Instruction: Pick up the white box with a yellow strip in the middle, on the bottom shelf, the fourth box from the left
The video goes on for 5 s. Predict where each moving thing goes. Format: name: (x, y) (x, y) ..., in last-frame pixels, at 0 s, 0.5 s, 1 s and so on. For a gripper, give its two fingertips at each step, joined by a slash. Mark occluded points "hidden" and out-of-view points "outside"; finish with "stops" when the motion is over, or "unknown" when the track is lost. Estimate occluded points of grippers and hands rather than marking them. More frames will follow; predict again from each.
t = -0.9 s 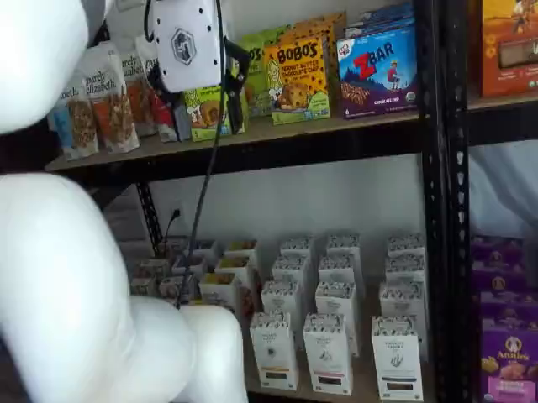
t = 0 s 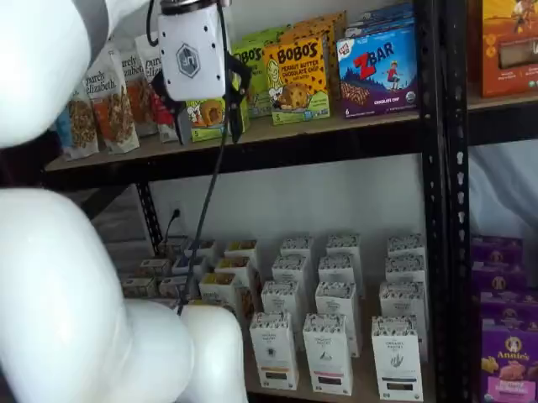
gripper: (186, 132)/(235, 130) (198, 160)/(243, 156) (210, 183)/(252, 179) (215, 210)/(255, 207) (221, 230)/(260, 227) (215, 246)/(252, 245) (219, 256)/(253, 256) (221, 273)/(254, 275) (224, 288)/(256, 290) (232, 293)/(263, 293) (242, 292)/(272, 292)

